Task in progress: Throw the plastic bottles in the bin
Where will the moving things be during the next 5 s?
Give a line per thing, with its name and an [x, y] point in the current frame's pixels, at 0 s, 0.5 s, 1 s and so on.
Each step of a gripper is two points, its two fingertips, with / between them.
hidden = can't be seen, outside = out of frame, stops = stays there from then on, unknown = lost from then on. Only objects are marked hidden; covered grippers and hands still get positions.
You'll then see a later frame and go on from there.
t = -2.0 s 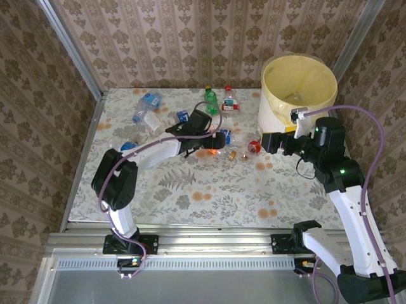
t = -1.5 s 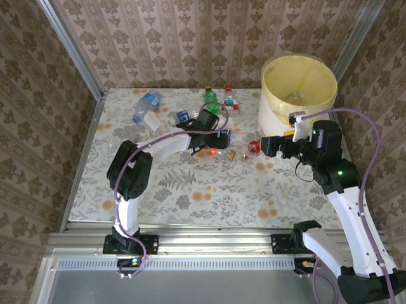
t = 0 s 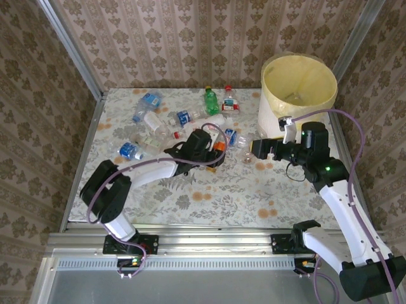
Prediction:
orange-label plastic bottle: [220, 146] [231, 144] [234, 146] [235, 149] [235, 151] [235, 153] [237, 155] [244, 148] [253, 128] [269, 106] [286, 99]
robot's left gripper: [212, 151]/[222, 155] [222, 149]/[231, 156] [227, 152]/[234, 160] [229, 153]/[236, 162] [229, 153]/[236, 163] [227, 148]/[240, 166] [218, 150]/[233, 168] [190, 150]/[208, 163] [177, 152]/[197, 164] stops
robot's right gripper: [252, 143]/[270, 140] [240, 145]/[254, 143] [234, 146]/[247, 145] [231, 144]/[242, 145] [231, 145]/[239, 145] [231, 146]/[238, 146] [232, 147]/[241, 147] [240, 139]/[251, 138] [246, 120]/[259, 117] [261, 102]/[276, 96] [278, 96]/[296, 91]

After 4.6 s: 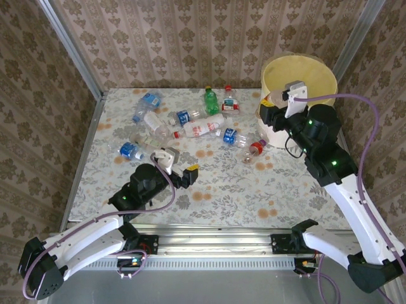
orange-label plastic bottle: [273, 102] [289, 98] [302, 93] [313, 87] [310, 85] [303, 94] hidden hidden hidden [293, 99] [293, 99]
robot's left gripper: [176, 153]/[196, 165] [175, 154]/[195, 165] [175, 155]/[195, 166] [177, 154]/[197, 164] [177, 154]/[197, 164] [175, 155]/[195, 164] [154, 153]/[176, 153] [127, 163]/[147, 152] [119, 162]/[135, 147] stops
robot's right gripper: [264, 100]/[280, 95] [282, 95]/[301, 90] [296, 90]/[317, 84] [304, 87]/[328, 80] [301, 69]/[324, 64] [292, 71]/[321, 72] [283, 80]/[309, 79] [258, 114]/[279, 109] [246, 131]/[266, 123] [246, 137]/[266, 129] [247, 138]/[268, 130]

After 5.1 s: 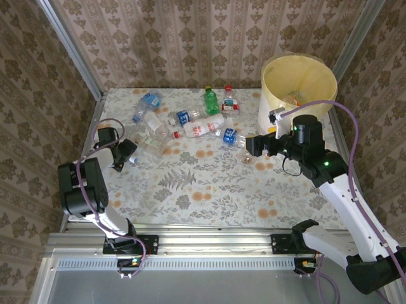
light-blue-label water bottle: [121, 151] [119, 155] [149, 148] [179, 142] [209, 136] [222, 139] [235, 142] [238, 143] [239, 144] [245, 140] [267, 128]
robot's left gripper: [121, 162]/[132, 148] [122, 162]/[131, 152] [126, 143]/[138, 136] [162, 132]/[175, 135] [203, 140]/[213, 150] [225, 144]/[233, 156] [231, 146]/[239, 159] [234, 146]/[241, 159] [234, 142]/[245, 163] [217, 144]/[231, 164] [203, 143]/[219, 161]
robot's right gripper: [247, 138]/[268, 130] [247, 139]/[269, 131] [248, 141]/[269, 133] [247, 141]/[268, 134] [240, 138]/[257, 132] [234, 137]/[246, 131] [233, 136]/[244, 132] [234, 135]/[242, 133] [235, 134]/[242, 132] [240, 131]/[249, 129] [267, 117]/[281, 112]

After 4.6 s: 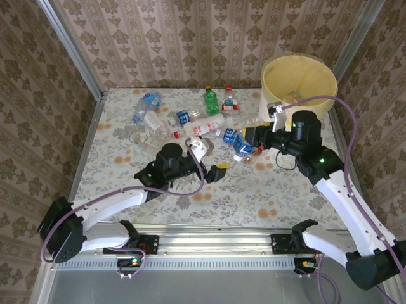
light-blue-label water bottle: [247, 139] [273, 125] [298, 111] [320, 94] [325, 66] [310, 93] hidden hidden hidden hidden hidden
robot's left gripper: [213, 145]/[228, 164] [201, 144]/[218, 162] [194, 142]/[212, 160] [190, 143]/[208, 160] [187, 143]/[206, 159] [185, 146]/[204, 162] [183, 146]/[202, 162] [182, 146]/[201, 161] [179, 145]/[199, 159] [176, 147]/[196, 160] [173, 148]/[194, 160]
robot's right gripper: [244, 129]/[254, 126] [272, 115]/[286, 110] [293, 102]/[311, 98] [313, 97]/[335, 92] [311, 76]/[332, 72] [299, 65]/[330, 68] [292, 72]/[321, 73] [253, 105]/[277, 102] [244, 138]/[264, 144] [241, 143]/[261, 150] [241, 145]/[260, 152]

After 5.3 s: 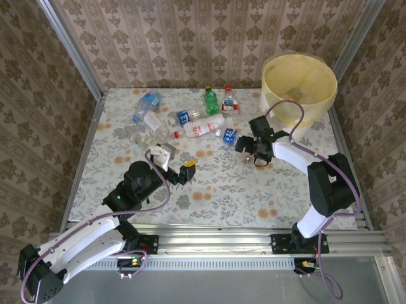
red-label bottle with purple cap: [253, 151] [253, 152] [251, 154] [248, 158] [245, 161] [246, 138] [261, 118] [278, 101] [295, 87] [318, 61] [334, 42]
robot's right gripper: [241, 147]/[260, 154] [243, 152]/[260, 157] [245, 154]/[260, 158] [245, 163]/[261, 167] [238, 168]/[253, 170] [235, 151]/[250, 146] [247, 130]/[265, 120] [261, 115]/[284, 103] [277, 97]/[306, 85] [301, 65]/[332, 58] [297, 68]/[326, 71]

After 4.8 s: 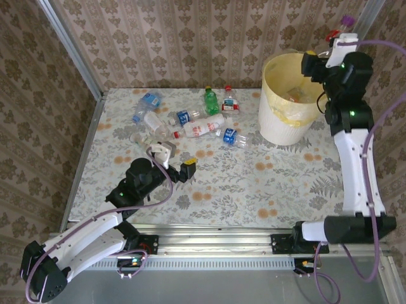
small dark-blue-label bottle: [233, 137] [233, 137] [233, 137] [233, 137] [233, 137] [233, 137] [232, 138] [231, 140] [231, 134] [230, 125] [228, 124]
robot's left gripper: [174, 147]/[194, 159] [173, 148]/[193, 160] [171, 148]/[191, 160] [171, 149]/[191, 161] [171, 150]/[191, 161] [171, 150]/[191, 161] [170, 150]/[190, 162] [171, 150]/[191, 162] [177, 149]/[196, 160] [190, 145]/[207, 155] [206, 127]/[220, 137]
robot's right gripper: [311, 52]/[338, 53] [298, 68]/[326, 71] [273, 86]/[296, 86] [236, 118]/[256, 111] [231, 141]/[249, 131] [234, 144]/[250, 132] [234, 146]/[249, 134] [236, 152]/[248, 143] [237, 148]/[247, 142] [232, 138]/[243, 132] [226, 142]/[237, 135]

